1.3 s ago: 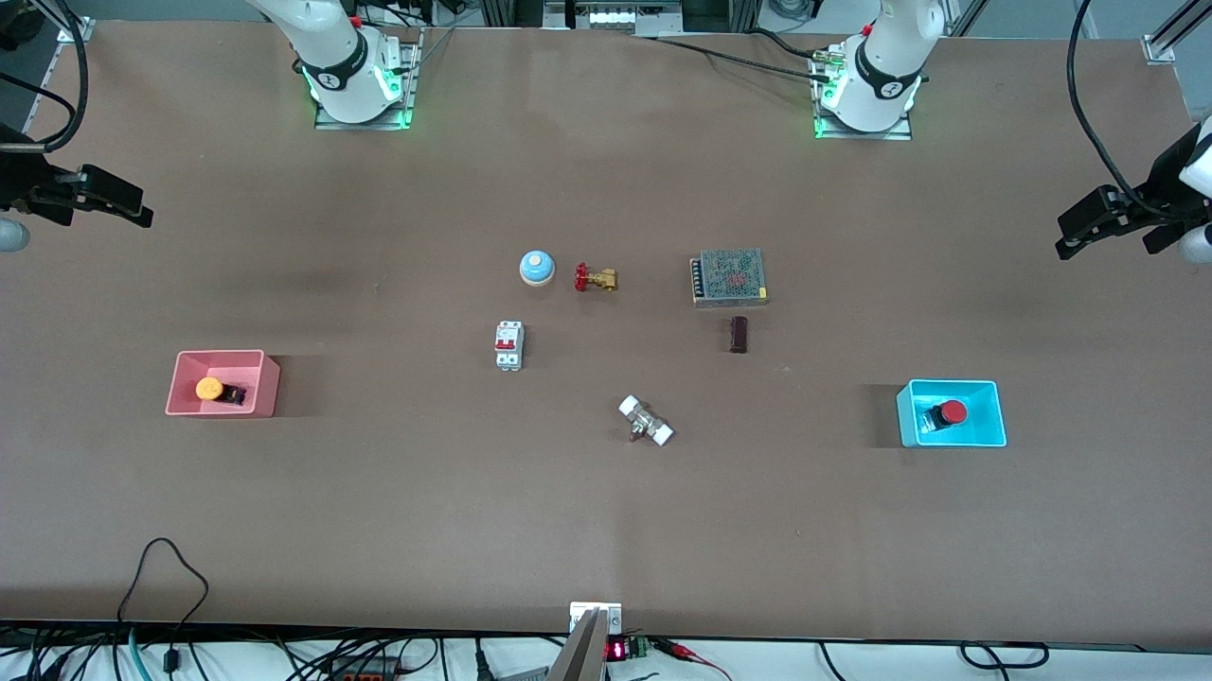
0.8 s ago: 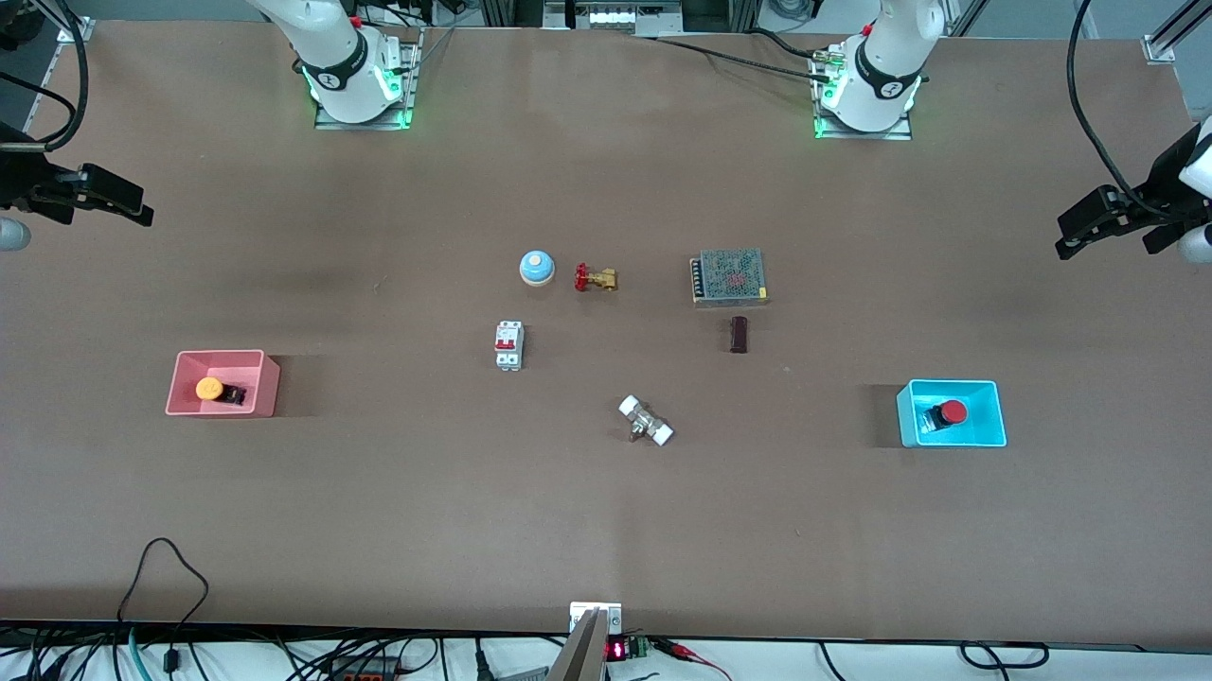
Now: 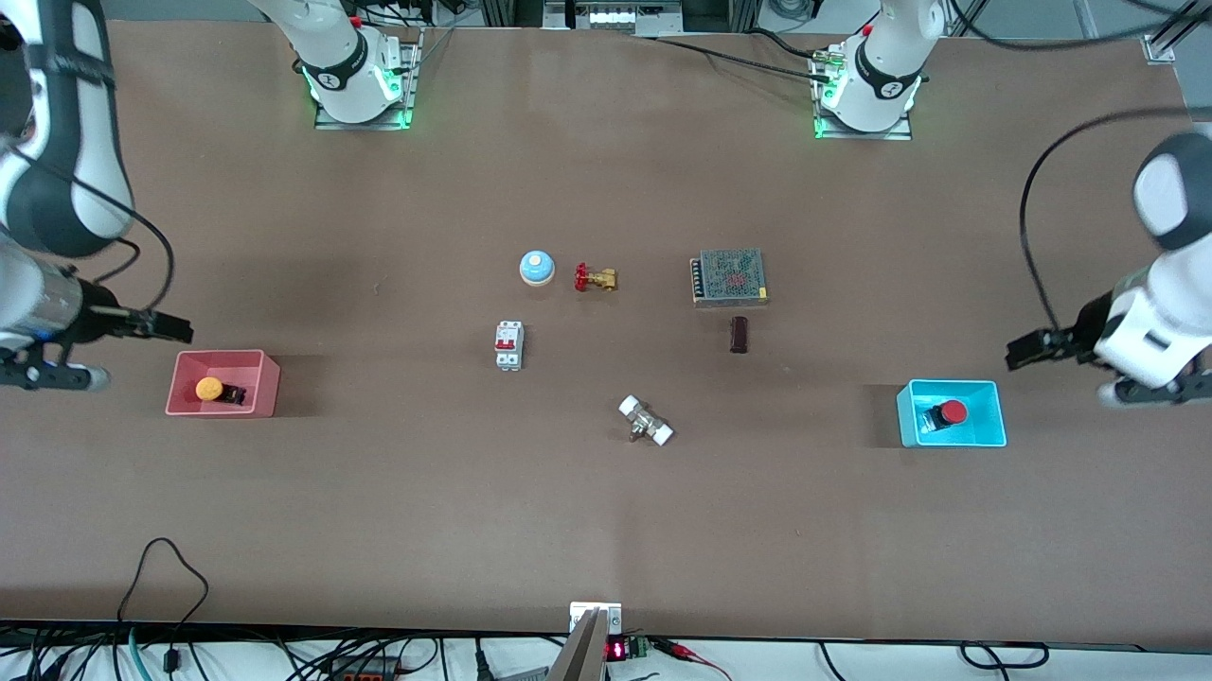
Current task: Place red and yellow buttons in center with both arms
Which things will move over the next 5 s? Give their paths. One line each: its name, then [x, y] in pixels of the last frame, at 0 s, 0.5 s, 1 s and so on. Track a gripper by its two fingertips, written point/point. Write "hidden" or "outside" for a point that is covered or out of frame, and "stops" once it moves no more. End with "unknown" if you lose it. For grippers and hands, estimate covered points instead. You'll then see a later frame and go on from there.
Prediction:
yellow push button: [220, 392] [220, 392] [220, 392] [220, 392] [220, 392] [220, 392] [207, 382] [278, 372] [392, 371] [425, 376] [426, 376]
red push button: [945, 414] [945, 414] [945, 414] [955, 408] [965, 401] [906, 394] [823, 393] [785, 397] stops
robot's left gripper: [1012, 363]/[1076, 357] [955, 406]/[1008, 402] [936, 412]/[978, 409] [944, 412]/[966, 411] [969, 400]/[993, 398] [904, 391]/[928, 387] [807, 390]/[829, 385] [775, 397]/[796, 392] [776, 414]/[818, 402] [866, 406]/[922, 393] [950, 360]/[1015, 352]
robot's right gripper: [122, 329]/[184, 335] [164, 379]/[222, 380] [172, 391]/[228, 389] [181, 390]/[236, 387] [195, 390]/[229, 388] [201, 392]/[225, 390] [173, 375]/[199, 373] [252, 374]/[278, 372] [373, 373]/[398, 370] [408, 379]/[431, 377] [409, 379]/[432, 377]

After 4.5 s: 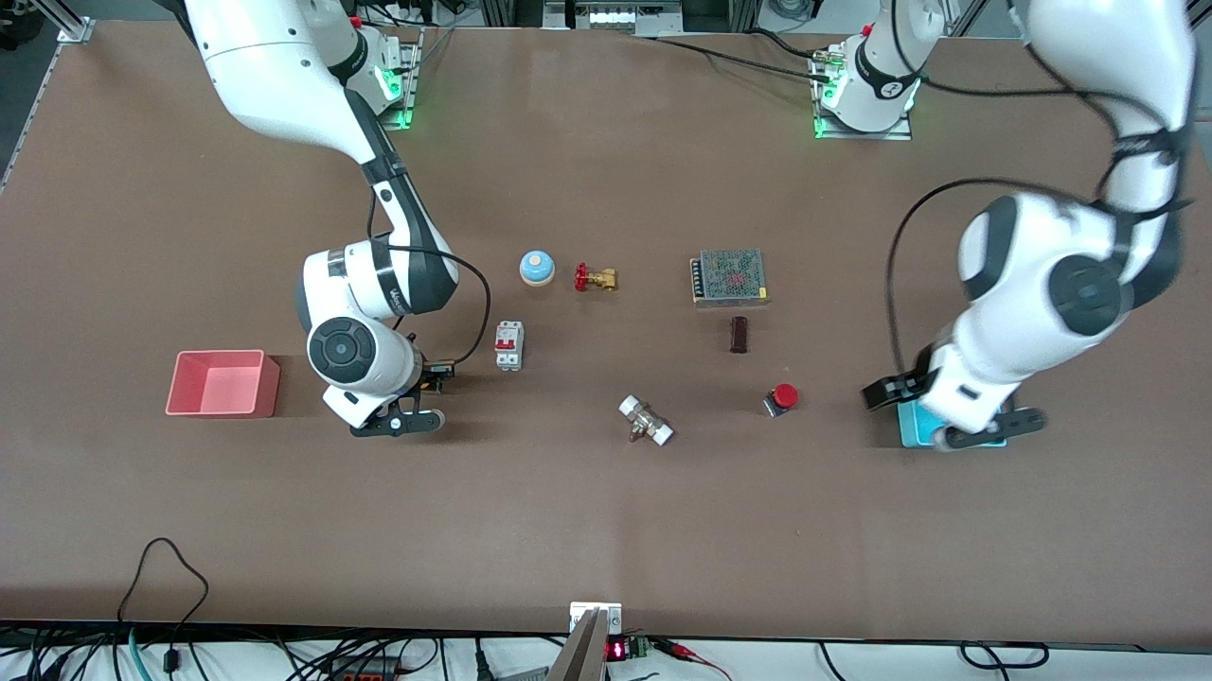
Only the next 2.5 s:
robot's left gripper: [870, 405]/[926, 392] [954, 358]/[1020, 350] [1022, 301]/[1098, 298] [1061, 258]/[1143, 256] [1068, 246]/[1151, 245] [1067, 248]/[1149, 247]
robot's right gripper: [408, 379]/[431, 377] [409, 379]/[432, 377] [398, 382]/[442, 379] [369, 383]/[427, 379] [229, 341]/[295, 347] [78, 265]/[151, 274]

